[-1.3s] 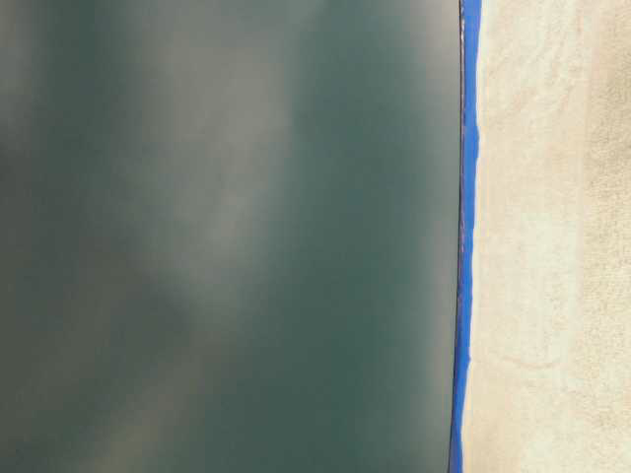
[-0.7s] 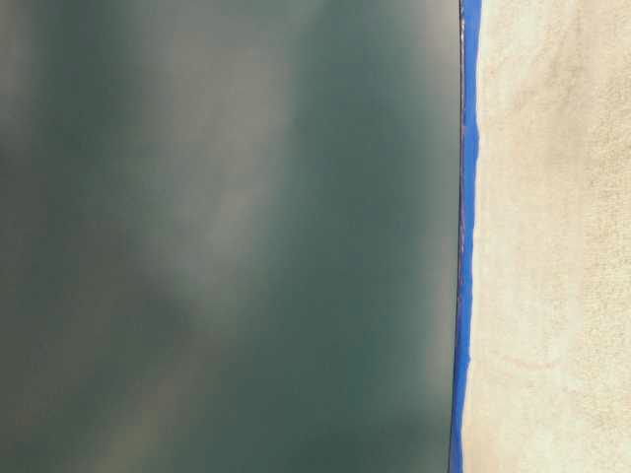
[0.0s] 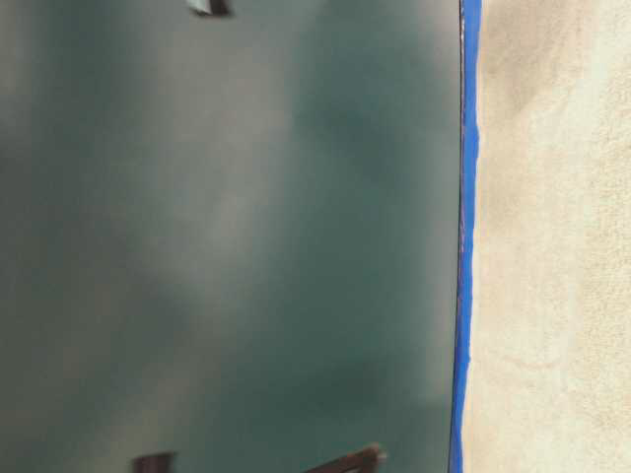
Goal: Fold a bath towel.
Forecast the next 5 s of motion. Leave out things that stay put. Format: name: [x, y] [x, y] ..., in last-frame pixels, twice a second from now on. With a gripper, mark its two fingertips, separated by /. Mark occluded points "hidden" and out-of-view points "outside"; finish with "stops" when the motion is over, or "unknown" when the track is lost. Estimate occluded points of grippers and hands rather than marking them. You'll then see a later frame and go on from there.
pale green bath towel: [557, 239] [552, 241] [547, 243] [542, 244] [511, 240] [555, 235] [601, 232] [614, 233] [625, 235] stops
left gripper: [383, 455]/[377, 447] [402, 460]/[397, 453] [421, 464]/[417, 458] [440, 468]/[438, 463] [364, 469]/[360, 465] outside outside outside outside outside outside

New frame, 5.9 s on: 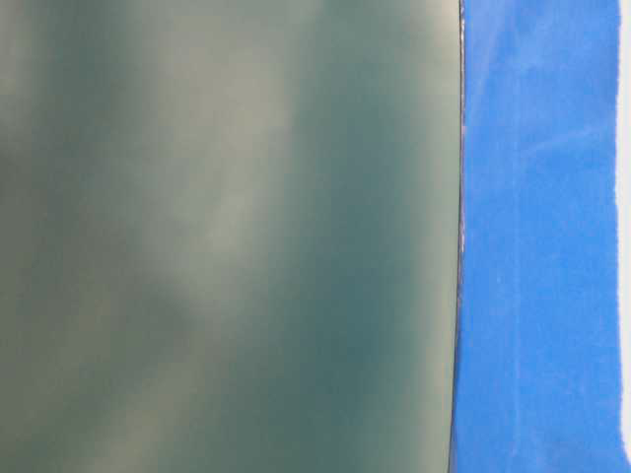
pale green bath towel: [625, 235] [625, 235] [464, 244] [429, 241] [350, 257] [322, 247] [401, 234] [507, 217] [545, 204] [552, 198] [556, 195]
right gripper: outside outside outside outside outside outside [251, 10]/[248, 3] [329, 96]/[328, 89] [373, 140]/[372, 133] [360, 118]/[357, 110] [377, 82]/[373, 75]

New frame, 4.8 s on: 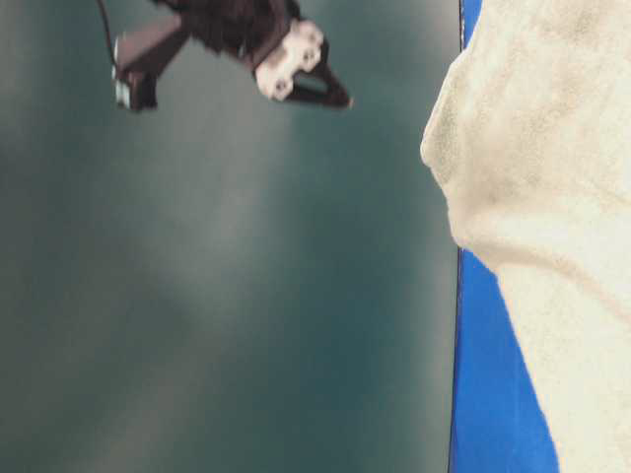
pale green bath towel: [556, 195] [556, 195] [556, 195] [556, 195] [543, 184] [543, 193] [566, 251] stops
right gripper: [351, 103]/[347, 97] [418, 47]/[415, 40] [461, 40]/[459, 32] [495, 33]/[495, 25] [428, 12]/[427, 7] [457, 128]/[456, 120] [618, 244]/[609, 233] [627, 275]/[618, 258] [469, 230]/[462, 195] [397, 168]/[394, 130] [389, 121]/[387, 87]

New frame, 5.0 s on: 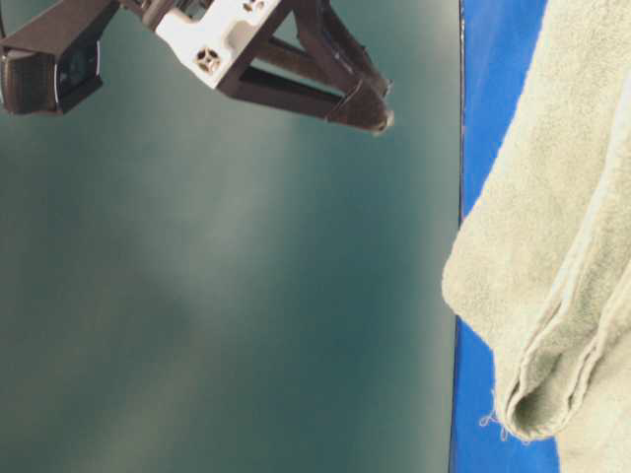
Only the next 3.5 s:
pale green bath towel: [566, 256] [566, 256] [566, 256] [534, 271] [542, 243] [540, 228] [543, 232] [542, 234]
left gripper: outside outside outside [400, 298]/[386, 276] [473, 186]/[445, 169] [485, 130]/[418, 99] [414, 147]/[355, 129] [310, 181]/[263, 165]
right gripper: [389, 122]/[387, 88] [387, 107]/[385, 75] [385, 89]/[384, 60] outside outside outside outside outside

